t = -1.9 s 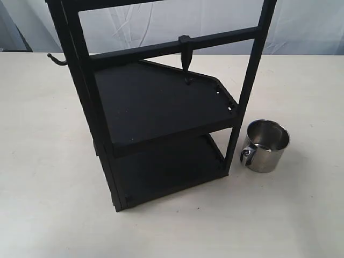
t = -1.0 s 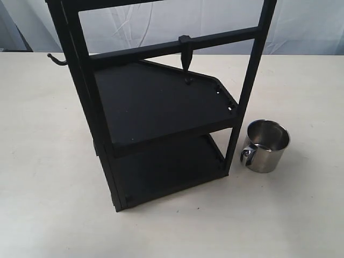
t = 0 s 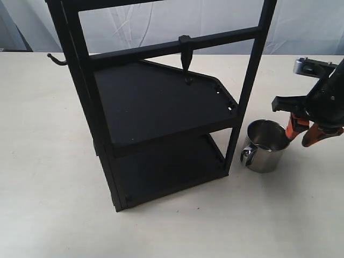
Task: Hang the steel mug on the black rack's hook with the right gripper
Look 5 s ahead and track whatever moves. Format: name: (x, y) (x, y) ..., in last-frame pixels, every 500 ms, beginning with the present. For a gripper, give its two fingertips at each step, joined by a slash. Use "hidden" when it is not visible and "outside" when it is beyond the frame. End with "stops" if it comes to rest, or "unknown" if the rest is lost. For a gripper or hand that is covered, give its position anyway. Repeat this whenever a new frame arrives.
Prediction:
steel mug: (266, 146) (270, 152) (274, 157) (233, 131) (222, 108) (210, 99) (191, 86) (195, 93) (196, 85) (176, 97) (181, 98)
robot's right gripper: (285, 136)/(305, 139) (275, 138)/(302, 142) (288, 164)/(291, 164) (242, 152)/(244, 154) (222, 123)/(223, 126) (208, 120)/(209, 124) (189, 112)/(190, 116) (197, 122)/(199, 125) (195, 112)/(196, 116) (189, 96)/(196, 117) (189, 106)/(196, 124)

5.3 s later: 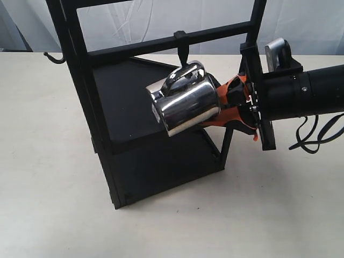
steel mug: (184, 99) (183, 99) (185, 100) (188, 105) (192, 111) (196, 109) stops
robot's right gripper: (197, 101)/(204, 119) (198, 98)/(206, 117) (197, 94)/(208, 121) (198, 101)/(209, 127) (205, 97)/(219, 120) (224, 81)/(241, 102) (263, 92)/(287, 106) (326, 79)/(327, 80) outside outside outside

